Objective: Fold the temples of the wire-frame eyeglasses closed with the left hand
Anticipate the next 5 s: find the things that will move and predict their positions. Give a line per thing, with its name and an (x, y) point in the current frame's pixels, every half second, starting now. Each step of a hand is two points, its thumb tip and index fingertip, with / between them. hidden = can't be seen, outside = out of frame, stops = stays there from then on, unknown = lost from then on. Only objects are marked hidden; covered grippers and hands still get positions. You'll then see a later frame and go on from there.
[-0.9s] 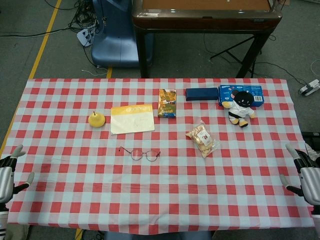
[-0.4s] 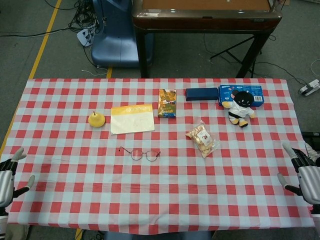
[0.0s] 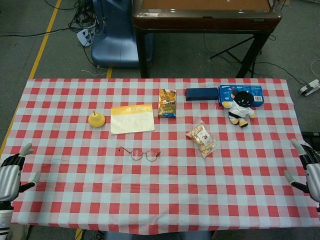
left robot hand: (39, 173)/(31, 143) (75, 170)/(78, 142) (112, 175)/(123, 149) (128, 171)/(140, 146) (113, 169)/(121, 143) (109, 168)/(116, 142) (122, 169)/(128, 142) (134, 172)/(142, 146) (141, 179)/(150, 155) (141, 178)/(150, 155) (137, 178)/(146, 155)
right robot hand: (286, 170)/(292, 140) (293, 164)/(303, 133) (292, 164)/(302, 133) (292, 165)/(301, 134) (290, 166)/(299, 135) (290, 167)/(298, 136) (293, 168)/(302, 137) (294, 169)/(304, 138) (295, 170)/(305, 139) stops

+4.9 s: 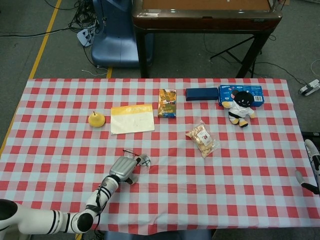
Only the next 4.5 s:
wire-frame eyeglasses: (137, 157) (137, 157) (140, 163) (141, 164) (141, 164) (141, 164) (140, 164) (138, 164) stops
left robot hand: (137, 178)/(146, 155) (137, 179)/(148, 157) (135, 176)/(150, 159) (137, 183)/(154, 168) (141, 190)/(158, 176) (142, 186)/(158, 172) (137, 180)/(151, 165) (134, 176)/(145, 162) (131, 173)/(142, 160) (86, 153)/(91, 134)

